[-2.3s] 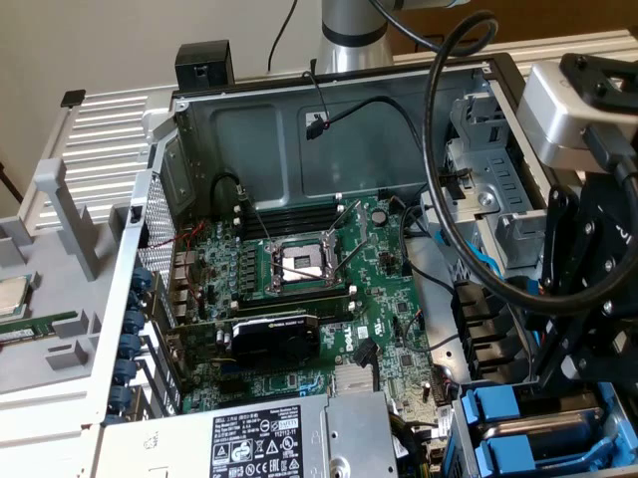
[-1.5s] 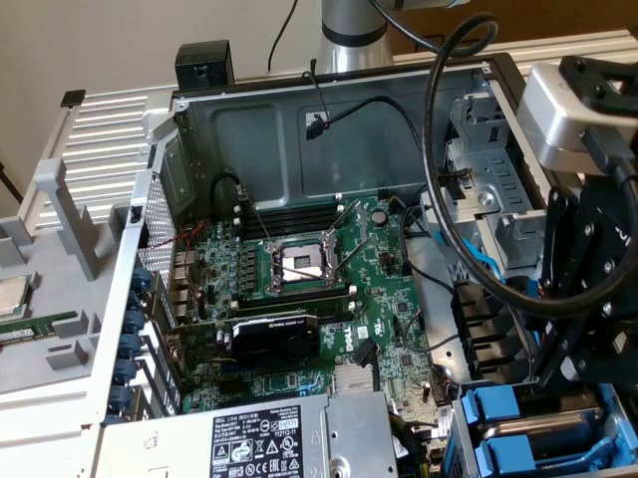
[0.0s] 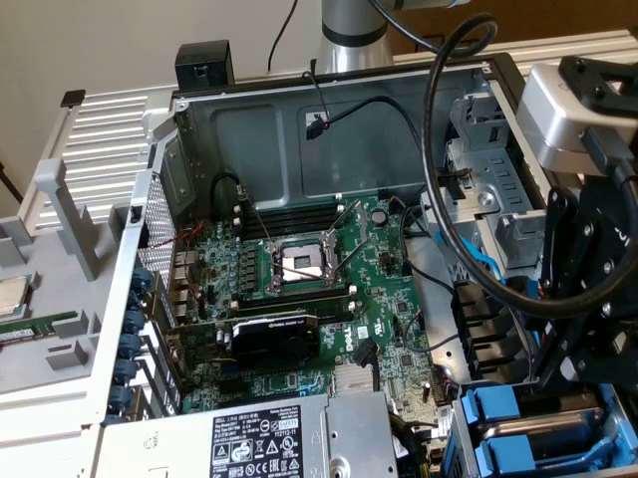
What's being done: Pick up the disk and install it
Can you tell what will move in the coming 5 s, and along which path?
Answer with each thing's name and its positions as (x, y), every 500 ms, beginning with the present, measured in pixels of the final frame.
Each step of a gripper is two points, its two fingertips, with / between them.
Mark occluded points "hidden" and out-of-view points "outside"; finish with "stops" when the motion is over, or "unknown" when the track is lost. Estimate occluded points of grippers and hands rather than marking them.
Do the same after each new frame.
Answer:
black drive connector with blue cable: (542, 382) (542, 382) (543, 364) (543, 349) (543, 347) (542, 340) (541, 332) (540, 325) (539, 317) stops
black two-finger gripper: (547, 389)/(540, 377) (547, 389)/(540, 377) (551, 393)/(539, 369) (554, 396)/(538, 362) (555, 394)/(538, 360) (559, 387)/(541, 353) (565, 380)/(545, 346) (570, 373)/(549, 338) (575, 365)/(553, 331) (580, 357)/(557, 322) (585, 349)/(561, 313)

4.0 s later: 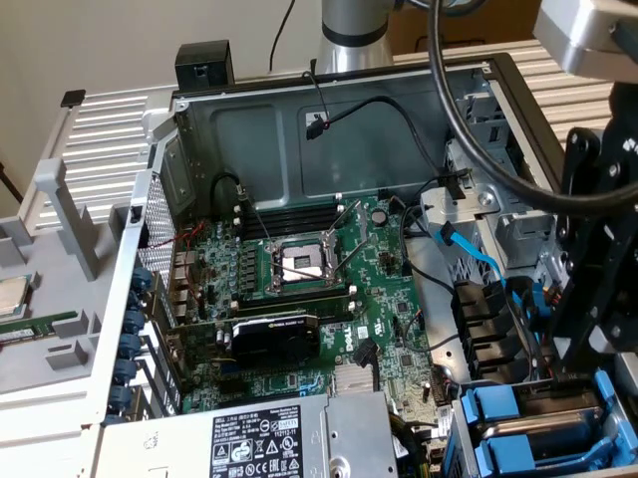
black two-finger gripper: (575, 365)/(553, 331) (580, 357)/(557, 322) (585, 349)/(561, 313) (590, 340)/(565, 304) (595, 332)/(569, 295) (593, 329)/(568, 293) (592, 327)/(566, 291) (590, 324)/(564, 289) (588, 323)/(562, 288) (584, 323)/(559, 288) (580, 324)/(556, 288)

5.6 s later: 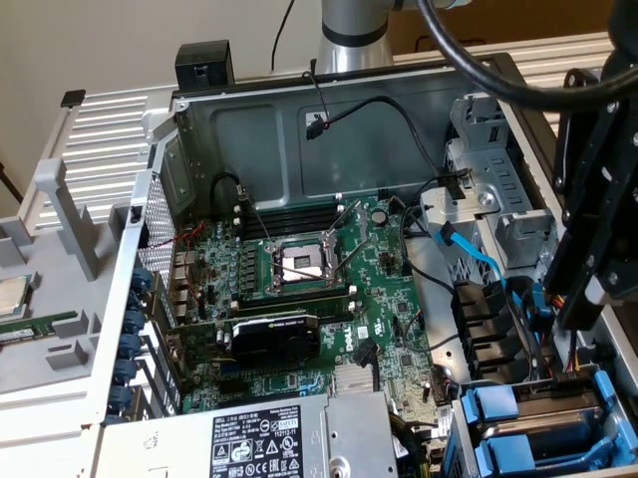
black two-finger gripper: (575, 325)/(552, 288) (570, 324)/(548, 287) (565, 323)/(544, 286) (558, 325)/(540, 288) (553, 326)/(536, 289) (550, 327)/(533, 291) (547, 327)/(532, 292) stops

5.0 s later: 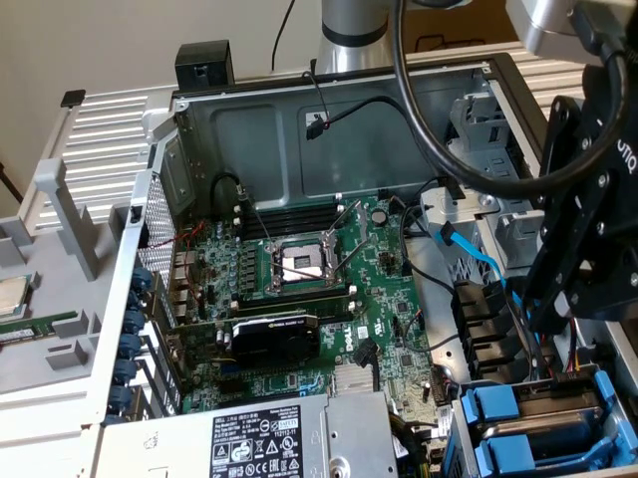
black two-finger gripper: (544, 330)/(529, 295) (544, 330)/(529, 295) (544, 331)/(529, 296) (544, 332)/(529, 297) (544, 332)/(529, 298) (543, 331)/(530, 301) (542, 329)/(531, 305) stops

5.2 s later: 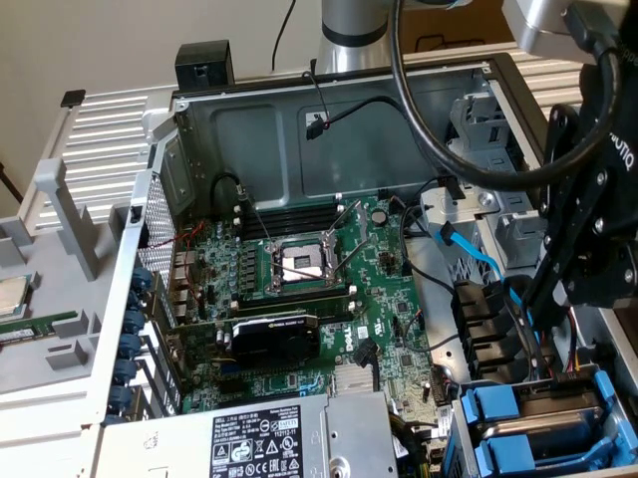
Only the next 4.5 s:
black drive connector with blue cable: (538, 318) (538, 320) (538, 321) (539, 323) (539, 325) (539, 327) (539, 329) (540, 331) stops
black two-finger gripper: (544, 327)/(533, 307) (546, 329)/(533, 309) (546, 331)/(533, 310) (547, 333)/(533, 312) (547, 335)/(533, 314) (547, 337)/(534, 316) (547, 339)/(535, 318) (548, 342)/(536, 321) (549, 344)/(537, 323) (550, 347)/(538, 326)

